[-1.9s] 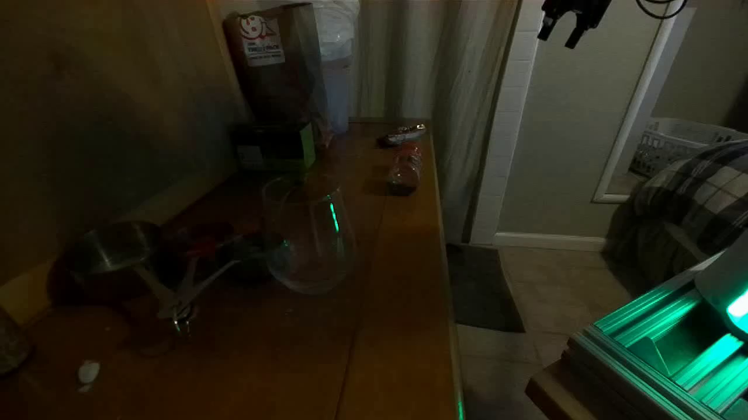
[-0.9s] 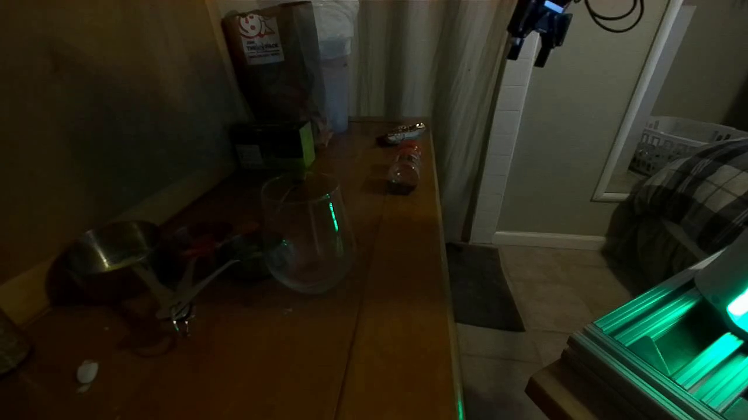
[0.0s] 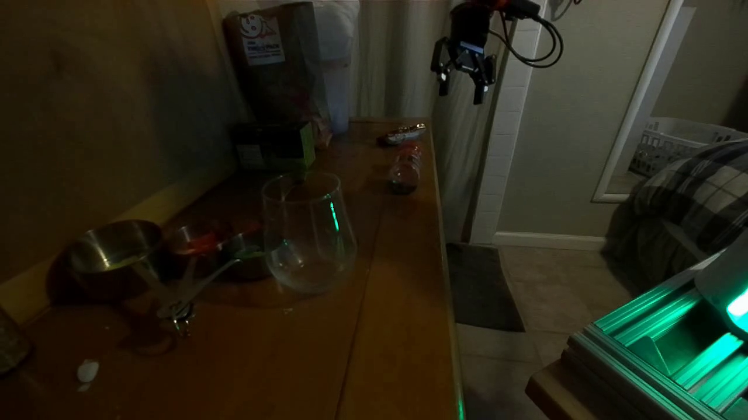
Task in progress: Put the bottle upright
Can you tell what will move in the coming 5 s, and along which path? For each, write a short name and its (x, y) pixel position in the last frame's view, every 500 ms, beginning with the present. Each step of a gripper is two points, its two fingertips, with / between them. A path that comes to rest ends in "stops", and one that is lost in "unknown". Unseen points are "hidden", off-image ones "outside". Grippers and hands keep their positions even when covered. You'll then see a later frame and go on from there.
clear spice bottle with red cap: (404, 169) (404, 169) (404, 169) (404, 169) (404, 169) (404, 169) (404, 169) (404, 169) (404, 169) (399, 161) (388, 141)
gripper: (478, 104)/(446, 97) (472, 106)/(440, 98) (439, 121)/(401, 112) (438, 137)/(398, 128) (434, 150)/(392, 137) (432, 159)/(391, 144) (437, 155)/(394, 139) (435, 159)/(392, 145) (422, 163)/(396, 154) (418, 157)/(392, 148) (411, 112)/(384, 107)

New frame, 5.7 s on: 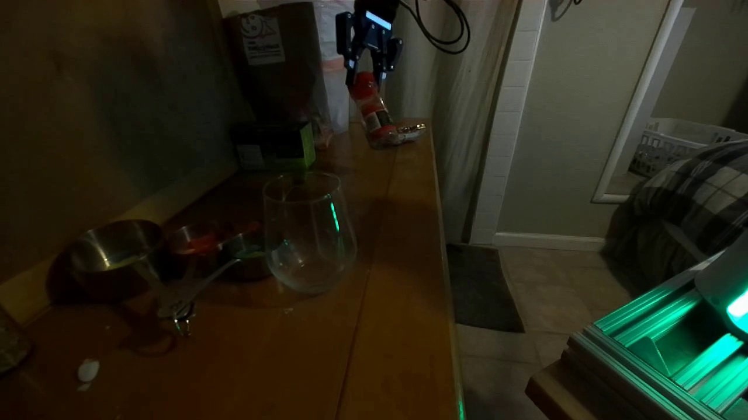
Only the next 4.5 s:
clear spice bottle with red cap: (373, 111) (370, 117) (368, 123) (366, 128) (364, 132) (367, 136) stops
gripper: (376, 92)/(354, 86) (357, 92)/(342, 87) (356, 96)/(348, 90) (362, 104)/(356, 100) (360, 104)/(360, 102) (365, 101)/(366, 97) (371, 89)/(373, 85) (395, 55)/(395, 51) (436, 37)/(438, 33) (453, 26)/(455, 22)

